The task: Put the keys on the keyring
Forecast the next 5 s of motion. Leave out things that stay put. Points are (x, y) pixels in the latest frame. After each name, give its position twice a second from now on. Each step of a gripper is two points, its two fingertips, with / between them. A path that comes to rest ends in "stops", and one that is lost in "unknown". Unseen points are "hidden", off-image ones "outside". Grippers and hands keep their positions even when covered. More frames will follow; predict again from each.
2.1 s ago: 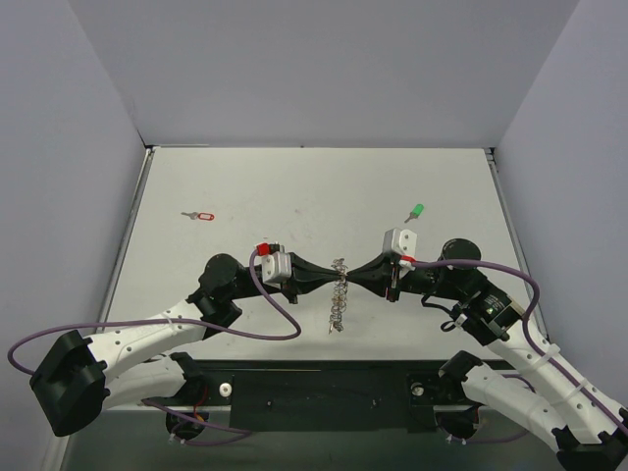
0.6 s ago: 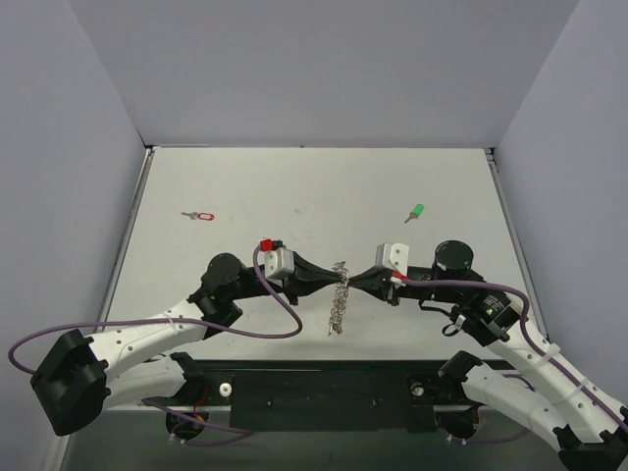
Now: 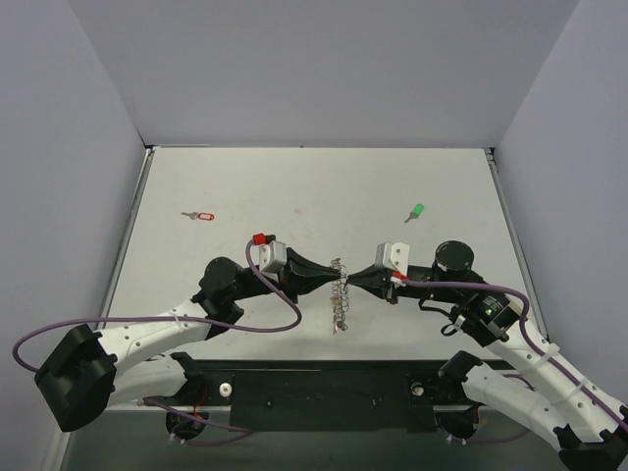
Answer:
robot's right gripper: (347, 280)/(347, 277) (346, 289)/(349, 272) (348, 284)/(353, 260) (347, 275)/(349, 268) (346, 277)/(347, 272) (347, 275)/(348, 270) (347, 273)/(348, 270) (346, 277)/(346, 272) (343, 278)/(343, 274) (343, 277)/(343, 274) (350, 270)/(353, 260)

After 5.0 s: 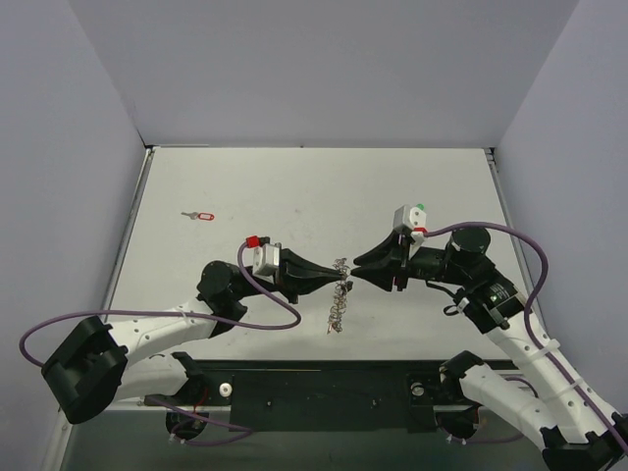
large keyring with wire loops: (339, 294) (338, 287) (343, 288) (350, 291) (350, 290) (353, 291) (351, 290) (347, 291) (353, 293) (361, 300) (368, 307)
yellow-tagged key: (330, 329) (331, 321) (339, 321) (345, 325) (346, 323) (349, 325) (344, 323) (332, 322) (341, 323) (352, 331) (362, 338)
black-headed key: (348, 286) (345, 276) (350, 277) (356, 281) (358, 281) (360, 282) (359, 285) (359, 286) (361, 290) (370, 297) (377, 303)
robot's left gripper: (341, 274)/(341, 274) (336, 263)/(336, 263) (347, 273)/(347, 273) (352, 272)/(352, 272) (352, 272)/(352, 272) (352, 272)/(352, 272) (353, 272)/(353, 272) (352, 271)/(352, 271) (336, 260)/(340, 274) (345, 269)/(349, 287) (364, 280)/(367, 293)
robot's right gripper: (352, 269)/(354, 260) (377, 234)/(386, 216) (390, 294)/(383, 269) (370, 284)/(365, 275) (366, 284)/(364, 275) (358, 276)/(357, 268) (355, 278)/(354, 274) (355, 276)/(354, 274) (360, 280)/(359, 278) (372, 293)/(372, 290) (376, 293)/(375, 290)

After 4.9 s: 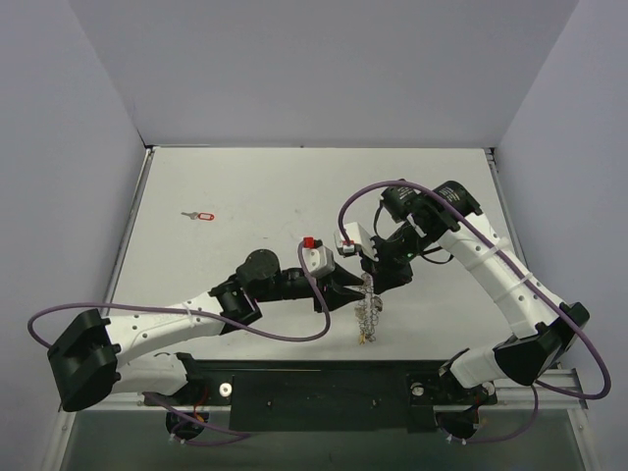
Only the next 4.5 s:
large keyring with wire loops: (368, 307) (368, 308) (369, 309) (368, 308) (352, 303) (357, 291) (363, 262) (360, 255) stops
yellow-tagged key: (362, 339) (359, 338) (364, 340) (360, 340) (342, 334) (357, 324) (371, 296) (369, 290) stops
black-headed key: (378, 303) (374, 300) (376, 300) (374, 300) (361, 293) (362, 280) (367, 251) (366, 240) stops
robot's left gripper: (362, 281)/(365, 294) (368, 278)/(371, 288) (371, 281)/(372, 289) (372, 289)/(372, 289) (357, 286)/(357, 286) (357, 273)/(357, 273) (360, 239)/(360, 239) (360, 231)/(360, 231) stops
robot's right gripper: (375, 293)/(375, 290) (376, 292)/(375, 290) (375, 292)/(375, 290) (376, 293)/(375, 290) (383, 292)/(381, 277) (364, 270)/(365, 261) (365, 221)/(369, 219) (367, 222)/(369, 220) (368, 232)/(368, 230) (369, 232)/(369, 232)

